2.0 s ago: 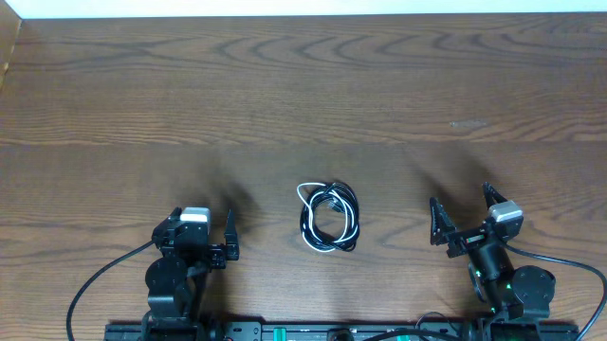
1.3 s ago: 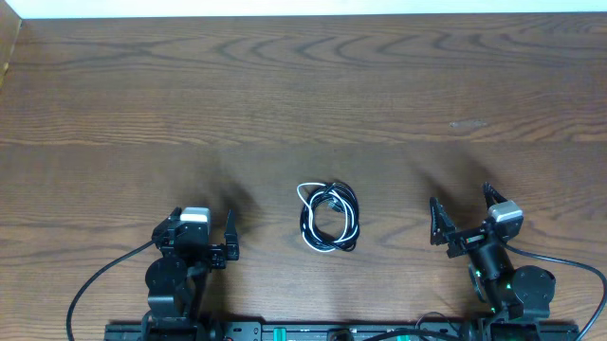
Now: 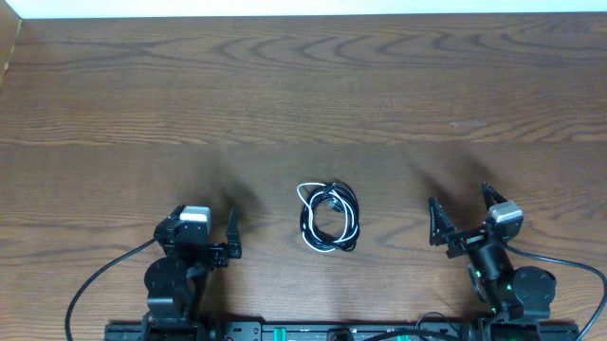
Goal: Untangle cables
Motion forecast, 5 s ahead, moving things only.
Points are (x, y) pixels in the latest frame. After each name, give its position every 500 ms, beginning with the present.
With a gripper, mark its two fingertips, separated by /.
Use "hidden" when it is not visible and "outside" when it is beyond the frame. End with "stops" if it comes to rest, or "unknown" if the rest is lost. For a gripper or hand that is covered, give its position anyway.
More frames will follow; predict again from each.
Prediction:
white cable: (325, 215) (325, 215) (325, 215) (325, 215) (325, 215) (327, 219) (330, 222) (301, 197) (295, 170) (372, 112) (391, 129)
long black cable: (330, 218) (330, 218) (330, 218) (330, 218) (330, 218) (331, 220) (332, 222) (308, 207) (297, 198) (341, 147) (334, 169)
short black cable: (333, 214) (333, 214) (333, 214) (333, 214) (333, 214) (334, 217) (335, 219) (311, 192) (308, 164) (372, 93) (389, 171)
robot's left gripper: (184, 205)/(233, 209) (188, 187)/(237, 189) (210, 184)/(256, 186) (228, 223)/(266, 227) (224, 215)/(263, 233) (223, 215)/(263, 233) (223, 215)/(263, 233) (234, 214)/(250, 222) (237, 186)/(249, 190) (241, 189)/(254, 193) (238, 189)/(266, 198)
robot's right gripper: (433, 198)/(481, 185) (436, 182)/(481, 169) (411, 173)/(448, 172) (355, 231)/(396, 210) (335, 247)/(351, 210) (337, 267)/(347, 234) (345, 257)/(345, 257) (313, 214)/(313, 214) (318, 176)/(318, 176) (347, 100)/(347, 100) (341, 176)/(382, 144)

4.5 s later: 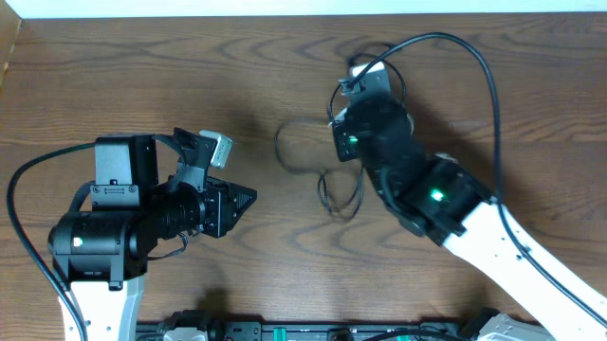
white cable: (372, 112) (391, 129) (379, 134) (379, 134) (379, 134) (379, 134) (376, 135) (373, 136) (368, 139) (361, 144) (377, 163)
long black cable: (341, 147) (334, 169) (346, 182) (346, 182) (346, 182) (346, 182) (346, 182) (346, 182) (347, 182) stops
short black cable: (372, 93) (389, 171) (403, 176) (403, 176) (403, 176) (403, 176) (403, 177) (404, 178) (400, 182) (392, 192) (397, 208)
robot's left gripper: (241, 189)/(254, 193) (238, 189)/(266, 198) (229, 193)/(255, 199) (225, 196)/(254, 202) stops
robot's right gripper: (347, 100)/(347, 100) (341, 176)/(382, 144) (396, 119)/(451, 116) (376, 135)/(413, 115) (368, 131)/(400, 104) (357, 127)/(390, 105) (359, 130)/(386, 116) (362, 138)/(382, 129) (348, 137)/(370, 129) (355, 132)/(355, 132) (391, 131)/(391, 131)

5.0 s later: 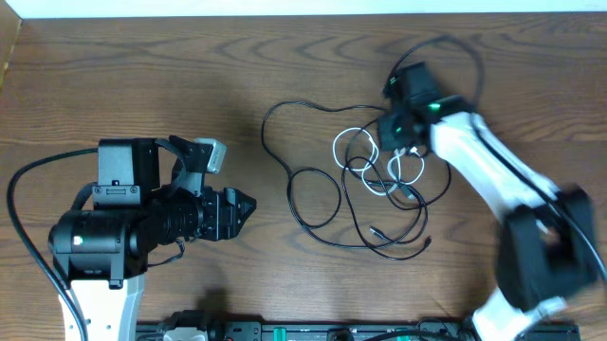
white cable: (377, 163) (427, 143) (430, 140) (433, 137) (433, 139) (439, 138) (465, 128) (450, 166) (460, 99) (429, 66) (398, 102)
short black cable: (397, 208) (421, 186) (417, 195) (413, 204) (414, 207) (414, 208) (396, 210) (431, 227) (417, 210) (420, 200) (418, 197)
robot's left gripper: (224, 198)/(253, 203) (224, 197)/(253, 203) (244, 198)/(271, 212) (290, 198)/(304, 222) (370, 226)/(376, 255) (386, 209)/(401, 237) (382, 203)/(402, 234) (385, 207)/(406, 236) (382, 211)/(405, 238) (385, 208)/(406, 237) (369, 201)/(388, 237)
robot's right gripper: (391, 131)/(391, 131) (492, 67)/(492, 67) (502, 38)/(502, 38) (477, 39)/(477, 39) (465, 42)/(465, 42) (471, 32)/(471, 32) (527, 34)/(527, 34) (482, 39)/(482, 39) outside outside (395, 20)/(395, 20)

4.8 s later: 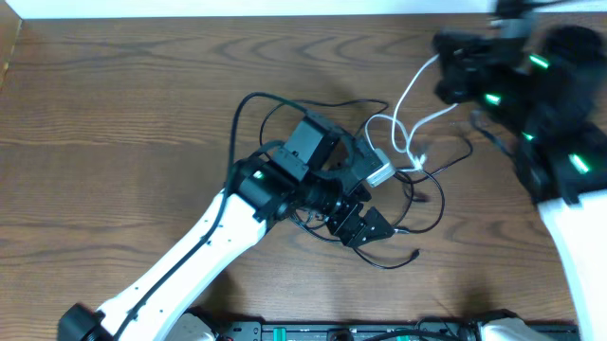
white cable: (416, 121) (370, 74) (419, 112) (446, 145) (428, 168) (439, 172) (440, 173) (440, 174) (439, 173) stops
long black cable: (354, 182) (364, 192) stops
robot's left gripper: (372, 199)/(393, 232) (336, 203)/(360, 246) (312, 205)/(340, 245) (314, 204)/(343, 242) stops
robot's right gripper: (432, 41)/(432, 41) outside (438, 55)/(438, 55) (520, 99)/(520, 99) (453, 137)/(456, 138) (420, 153)/(434, 156) (409, 157)/(436, 162) (420, 153)/(449, 161) (430, 156)/(430, 156) (431, 83)/(431, 83) (450, 100)/(473, 100)

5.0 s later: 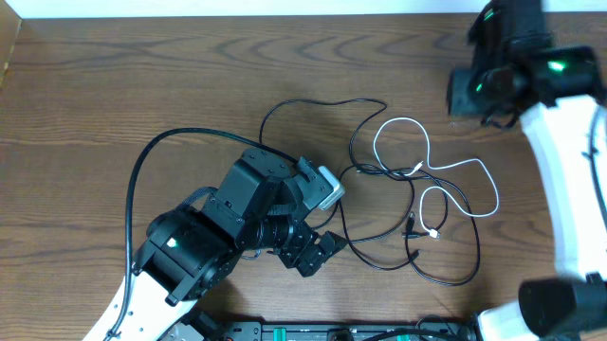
white cable: (434, 172) (434, 172) (434, 172) (434, 172) (433, 171) (431, 167) (429, 164) (431, 93) (409, 86) (390, 100) (389, 100)
robot's right gripper: (450, 100)/(473, 100) (417, 177)/(444, 198) (408, 184)/(433, 213) (414, 158)/(438, 190) (429, 150)/(446, 177) (436, 164)/(436, 164) (417, 123)/(417, 123) (437, 2)/(437, 2) outside (494, 29)/(494, 29) (397, 73)/(444, 83)

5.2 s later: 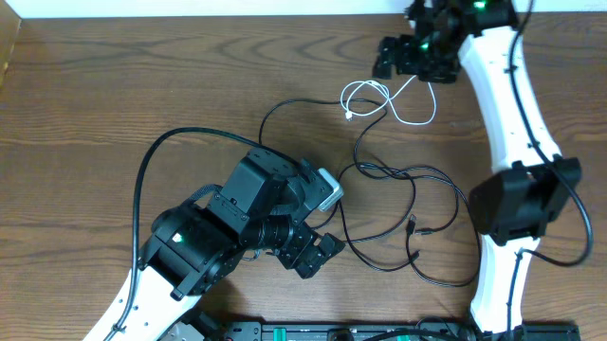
white cable: (389, 100) (389, 100) (395, 99) (395, 97) (395, 97) (381, 103) (353, 111) (330, 104) (324, 99) stops
short black cable: (422, 191) (422, 191) (422, 191) (422, 191) (422, 191) (421, 187) (417, 177) (420, 182) stops
robot's left gripper: (309, 206)/(342, 247) (308, 206)/(342, 247) (308, 206)/(342, 247) (308, 207)/(342, 247) (307, 209)/(341, 250) (306, 209)/(340, 250) (306, 209)/(340, 250) (306, 209)/(340, 250) (304, 215)/(338, 255) (296, 227)/(330, 266) (294, 226)/(328, 265)
robot's right gripper: (373, 72)/(416, 76) (355, 97)/(393, 95) (372, 99)/(413, 98) (378, 101)/(408, 105) (389, 107)/(389, 107) (389, 91)/(389, 91) (392, 69)/(395, 69) (356, 98)/(407, 87) (337, 111)/(379, 100) (338, 157)/(373, 143) (331, 161)/(376, 133)

